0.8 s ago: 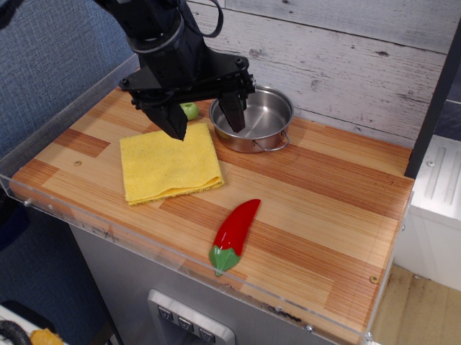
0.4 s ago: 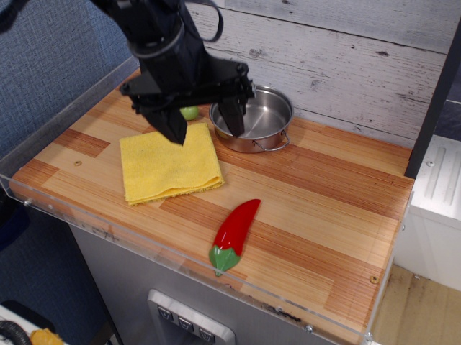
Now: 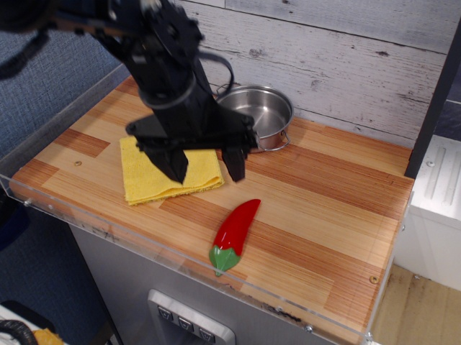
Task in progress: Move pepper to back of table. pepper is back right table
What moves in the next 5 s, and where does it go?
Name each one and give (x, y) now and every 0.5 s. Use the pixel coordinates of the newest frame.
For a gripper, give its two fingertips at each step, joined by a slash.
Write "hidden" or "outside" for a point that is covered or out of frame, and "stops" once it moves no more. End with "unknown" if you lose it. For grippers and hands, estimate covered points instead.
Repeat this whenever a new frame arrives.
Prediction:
red toy chili pepper: (233, 236) (233, 236) (233, 236) (241, 233) (245, 221) (272, 192) (320, 166) (348, 170) (354, 173) (358, 175) (351, 177)
black robot gripper: (179, 183)/(238, 180) (192, 222)/(251, 224) (207, 242)/(259, 246) (224, 231)/(261, 234) (228, 218)/(264, 219) (253, 190)/(290, 190) (301, 166)/(337, 166) (329, 170)/(365, 170) (333, 173)/(372, 172) (331, 174)/(381, 173) (323, 170)/(379, 168)

